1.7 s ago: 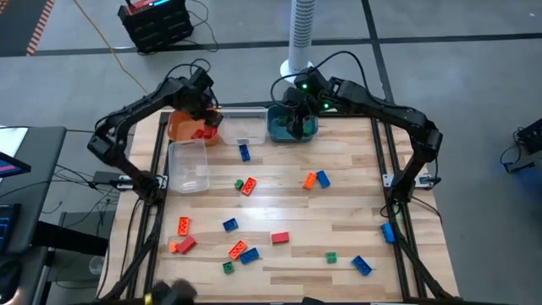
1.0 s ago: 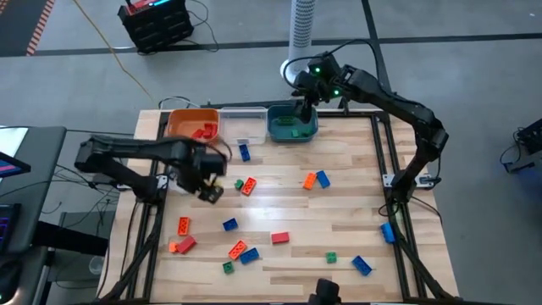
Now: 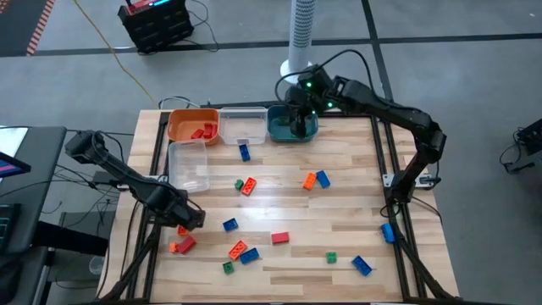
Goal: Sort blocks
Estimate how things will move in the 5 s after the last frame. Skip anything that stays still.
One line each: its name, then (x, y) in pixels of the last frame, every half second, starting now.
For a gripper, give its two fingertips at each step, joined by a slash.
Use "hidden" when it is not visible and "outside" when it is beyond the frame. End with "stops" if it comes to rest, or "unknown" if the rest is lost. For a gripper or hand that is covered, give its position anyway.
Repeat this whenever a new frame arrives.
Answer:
long orange brick: (184, 225) (184, 226) (184, 226) (190, 219) (189, 187) (204, 159) (223, 134) (232, 126) hidden hidden hidden
robot's left gripper: (176, 226)/(188, 227) (176, 223)/(189, 224) (178, 223)/(189, 224) (189, 217)/(196, 217) (186, 177)/(192, 176) (205, 147)/(211, 147) (227, 121)/(232, 122) (231, 120)/(239, 123) (236, 122)/(245, 128) (246, 152)/(256, 156) (238, 159)/(251, 159)
robot's right gripper: (279, 124)/(281, 111) (277, 127)/(279, 114) (276, 126)/(279, 113) (276, 126)/(278, 113) (273, 128)/(275, 114) (272, 130)/(274, 117) (277, 125)/(280, 113) (278, 125)/(282, 113) (282, 120)/(286, 108) (290, 113)/(294, 101) (284, 124)/(287, 111)

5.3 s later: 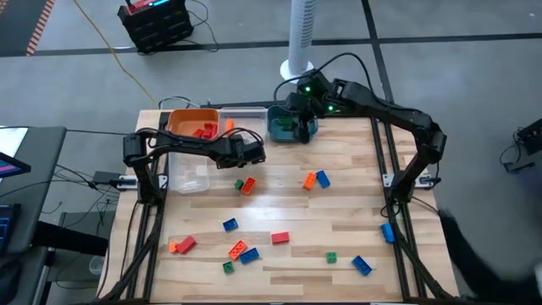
robot's left gripper: (239, 158)/(253, 156) (237, 155)/(251, 153) (236, 157)/(248, 156) (240, 158)/(247, 158) (241, 161)/(248, 161) (212, 155)/(219, 154) (185, 175)/(195, 176) (233, 193)/(239, 199) (228, 222)/(233, 233) (227, 215)/(232, 227) (228, 213)/(233, 224)

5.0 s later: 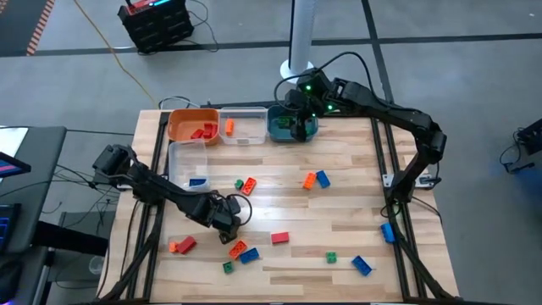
robot's left gripper: (228, 213)/(233, 224) (225, 208)/(230, 219) (225, 209)/(231, 218) (221, 210)/(230, 219) (222, 210)/(230, 220) (224, 207)/(231, 217) (228, 213)/(235, 227) (229, 216)/(235, 231) (225, 216)/(227, 222) (206, 174)/(212, 178) (185, 171)/(192, 173)

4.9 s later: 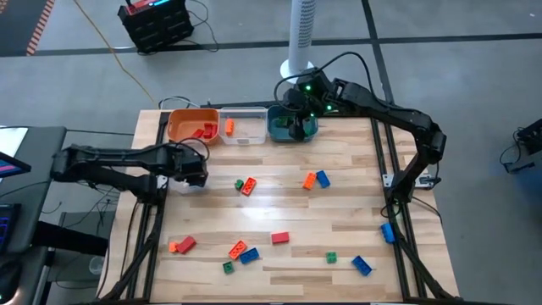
robot's left gripper: (185, 172)/(192, 174) (186, 171)/(192, 174) (190, 169)/(201, 174) (233, 174)/(239, 183) (236, 180)/(243, 188) (238, 181)/(241, 185) (239, 175)/(240, 175) (236, 177)/(242, 183) stops
robot's right gripper: (276, 126)/(278, 112) (276, 125)/(278, 112) (276, 125)/(278, 112) (278, 126)/(281, 113) (283, 127)/(285, 114) (282, 128)/(284, 115) (292, 122)/(294, 109) stops

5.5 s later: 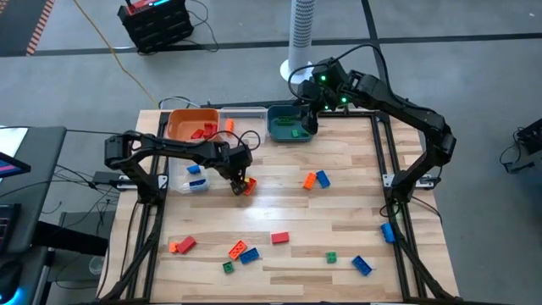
small green brick: hidden hidden hidden hidden (283, 127) (284, 128) (287, 129) (290, 130) hidden hidden (295, 127)
robot's left gripper: (238, 173)/(243, 182) (239, 173)/(241, 178) (240, 174)/(241, 177) (249, 160)/(251, 164) (273, 130)/(275, 134) (282, 127)/(284, 131) (284, 127)/(286, 130) (278, 126)/(281, 133) (245, 123)/(254, 132) (220, 146)/(228, 155) (207, 209)/(214, 218)
robot's right gripper: (290, 118)/(292, 105) (290, 118)/(292, 105) (290, 118)/(292, 105) (294, 132)/(295, 120) (292, 146)/(290, 135) (283, 140)/(282, 128) (282, 139)/(281, 131) (283, 135)/(283, 131) (286, 128)/(288, 124) (292, 127)/(296, 122) (292, 115)/(296, 106)

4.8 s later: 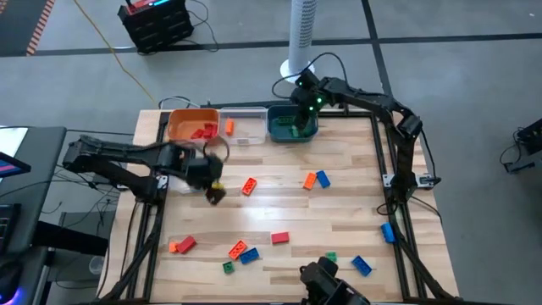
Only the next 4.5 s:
long red brick: (186, 245) (186, 245) (186, 245) (187, 246) (187, 247) hidden hidden hidden (204, 129) (204, 132)
robot's left gripper: (214, 183)/(221, 192) (194, 232)/(204, 240) (182, 240)/(192, 249) (181, 242)/(190, 251) (184, 245)/(189, 250) (212, 194)/(218, 195) (196, 138)/(202, 137) (193, 124)/(199, 123) (193, 126)/(199, 125) (195, 128)/(204, 127)
robot's right gripper: (293, 122)/(298, 114) (290, 103)/(294, 93) (290, 103)/(293, 92) (285, 113)/(288, 100) (287, 107)/(290, 94) (280, 109)/(283, 97) (268, 127)/(269, 115) (268, 132)/(270, 119) (270, 135)/(272, 123) (271, 135)/(272, 123)

